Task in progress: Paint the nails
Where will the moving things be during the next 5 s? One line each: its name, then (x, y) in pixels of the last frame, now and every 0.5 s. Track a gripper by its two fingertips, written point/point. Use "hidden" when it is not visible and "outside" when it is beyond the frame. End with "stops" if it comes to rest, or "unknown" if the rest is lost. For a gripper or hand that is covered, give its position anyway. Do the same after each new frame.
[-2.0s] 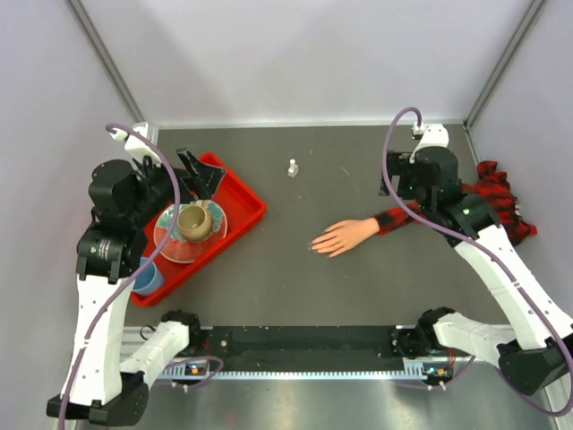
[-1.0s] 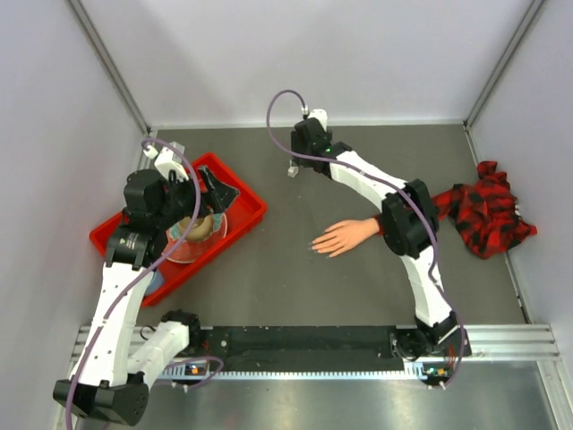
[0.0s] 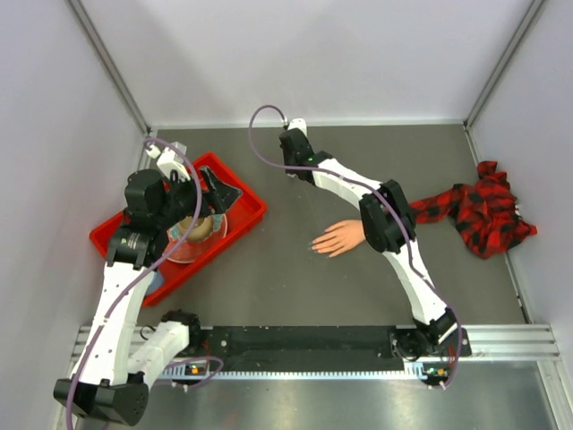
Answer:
nail polish bottle: (293, 170) (307, 169) (319, 187) (316, 203) (313, 203) (311, 204) (307, 201) (308, 195) (300, 203) (295, 203) (295, 207)
white cap with brush: hidden hidden (322, 178) (320, 194) (318, 193) hidden hidden (311, 185) (301, 193) (297, 193) (296, 197)
robot's left gripper: (216, 195)/(239, 191) (238, 207)/(255, 206) (279, 207)/(295, 221) (291, 194)/(307, 212) (304, 193)/(317, 207) (309, 194)/(320, 207) (314, 197)/(318, 201) (312, 197)/(315, 201) (302, 203)/(305, 208) (298, 202)/(301, 207) (298, 207)/(301, 213)
robot's right gripper: (290, 165)/(294, 164) (306, 164)/(308, 163) (323, 175)/(325, 175) (319, 192)/(321, 192) (318, 193)/(320, 194) (316, 194)/(318, 195) (311, 193)/(320, 193) (317, 183)/(338, 178) (298, 196)/(310, 194) (294, 200)/(304, 198) (295, 199)/(299, 199)

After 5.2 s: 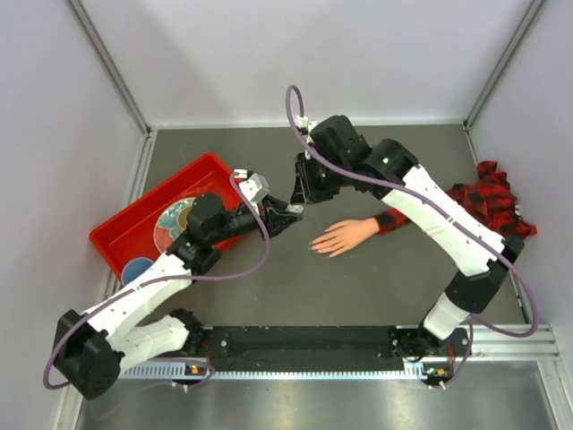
nail polish bottle: (295, 209) (294, 224) (286, 207) (285, 203) (284, 200) (288, 208) (291, 218) (291, 226) (282, 206) (280, 196) (286, 225)
white cap with brush: (296, 199) (298, 213) (289, 196) (288, 193) (287, 190) (291, 198) (294, 208) (295, 216) (286, 196) (283, 186) (290, 216)
robot's left gripper: (299, 210)/(302, 215) (303, 242)/(301, 248) (286, 201)/(290, 206) (285, 196)/(290, 201) (288, 199)/(293, 204) (289, 200)/(293, 206) (291, 208)/(294, 213) (299, 244)/(298, 251) (283, 198)/(287, 204) (282, 194)/(287, 200) (301, 231)/(301, 237)
robot's right gripper: (294, 202)/(298, 200) (291, 232)/(292, 227) (294, 191)/(314, 187) (293, 188)/(311, 187) (286, 192)/(296, 191) (285, 193)/(294, 192) (287, 199)/(289, 198) (288, 235)/(289, 231) (281, 190)/(302, 182) (280, 186)/(287, 185) (292, 221)/(293, 219)

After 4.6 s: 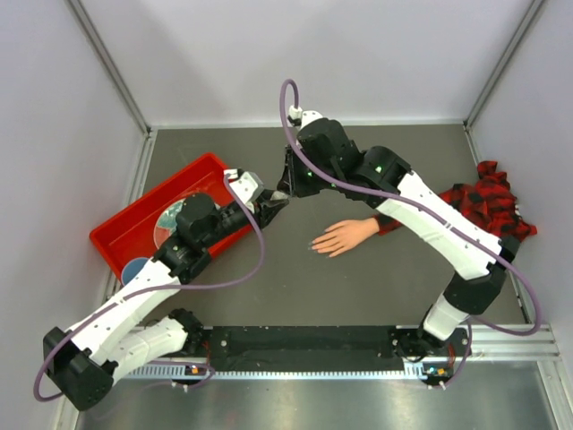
nail polish bottle: (280, 196) (287, 230) (287, 226) (283, 197) (284, 199) (288, 214) (283, 206) (279, 197) (282, 202) (287, 231) (284, 218)
white cap with brush: (283, 186) (291, 221) (291, 217) (286, 186) (287, 189) (292, 203) (286, 195) (282, 187) (285, 192) (292, 221) (288, 208)
robot's left gripper: (282, 194)/(287, 200) (302, 240)/(301, 247) (292, 217)/(294, 223) (286, 195)/(290, 201) (286, 194)/(291, 199) (299, 226)/(300, 232) (293, 223)/(295, 230) (283, 195)/(287, 201) (284, 196)/(289, 202) (299, 255)/(297, 262) (287, 209)/(291, 216)
robot's right gripper: (282, 186)/(285, 186) (293, 231)/(294, 228) (277, 211)/(294, 192) (281, 185)/(296, 182) (284, 186)/(290, 184) (293, 215)/(294, 213) (286, 217)/(294, 204) (277, 183)/(291, 180) (280, 187)/(283, 187) (288, 243)/(288, 240) (281, 197)/(300, 185)

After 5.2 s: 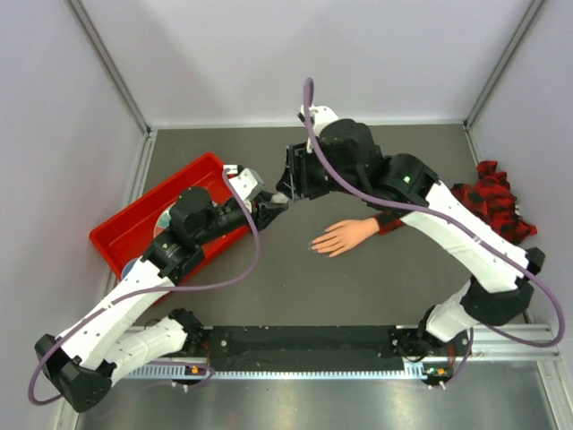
nail polish bottle: (280, 199) (280, 198) (286, 224) (283, 213) (276, 199) (277, 204) (286, 249) (281, 212) (281, 211) (286, 227) (285, 228)
white cap with brush: (283, 188) (283, 188) (290, 214) (287, 202) (279, 189) (280, 194) (290, 237) (284, 201) (283, 201) (289, 217) (289, 218)
robot's left gripper: (282, 199)/(287, 205) (282, 197)/(287, 203) (299, 251)/(297, 258) (288, 211)/(291, 218) (278, 199)/(283, 204) (280, 202)/(285, 207) (295, 255)/(292, 262) (286, 211)/(289, 217) (281, 203)/(286, 209) (294, 229)/(295, 237) (295, 229)/(296, 236)
robot's right gripper: (279, 186)/(295, 180) (281, 189)/(283, 188) (288, 239)/(289, 237) (279, 209)/(300, 192) (276, 186)/(297, 180) (279, 194)/(280, 193) (288, 241)/(289, 240) (279, 201)/(297, 191) (274, 197)/(284, 193) (284, 221)/(286, 219) (279, 225)/(289, 208)

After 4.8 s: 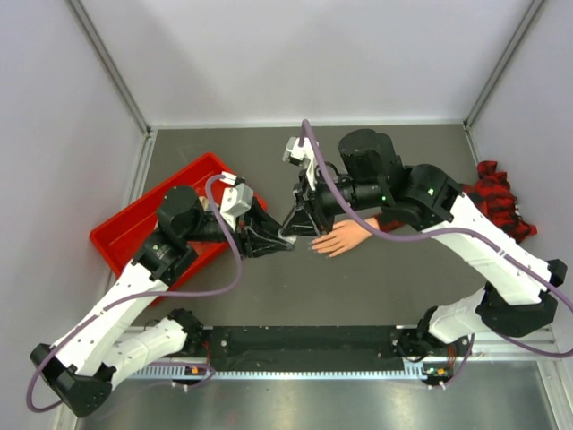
nail polish bottle: (286, 237) (283, 214) (280, 208) (281, 208) (283, 210) (284, 210) (284, 209) (285, 209) (280, 210) (275, 211) (284, 219)
white cap with brush: (291, 228) (286, 203) (283, 197) (284, 196) (286, 199) (287, 198) (290, 194) (293, 190) (302, 198) (312, 207) (315, 207)
robot's left gripper: (295, 238)/(295, 246) (290, 214)/(292, 220) (283, 207)/(288, 212) (284, 206)/(289, 212) (287, 209)/(291, 215) (288, 210)/(292, 216) (287, 209)/(291, 215) (289, 210)/(293, 215) (288, 209)/(292, 214) (278, 208)/(282, 213) (295, 229)/(298, 234)
robot's right gripper: (282, 230)/(284, 224) (282, 210)/(307, 189) (285, 194)/(304, 181) (279, 202)/(289, 194) (278, 203)/(286, 196) (282, 199)/(285, 196) (282, 196)/(286, 194) (289, 184)/(292, 181) (289, 183)/(293, 180) (310, 189)/(314, 187) (312, 201)/(316, 199)

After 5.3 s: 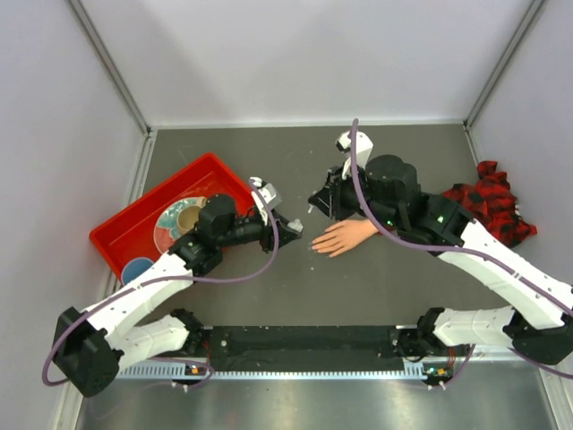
nail polish bottle: (295, 227) (288, 223) (277, 213) stops
white cap with brush: (313, 202) (329, 228) (337, 236) hidden hidden hidden hidden hidden hidden hidden hidden
robot's left gripper: (298, 229)/(301, 234) (293, 223)/(296, 229) (279, 210)/(284, 216) stops
robot's right gripper: (312, 197)/(316, 195) (329, 225)/(333, 223) (331, 234)/(334, 232) (328, 239)/(331, 237) (326, 243)/(329, 242) (327, 244)/(330, 243) (329, 244)/(332, 242) (329, 243)/(333, 242) (329, 245)/(333, 244) stops

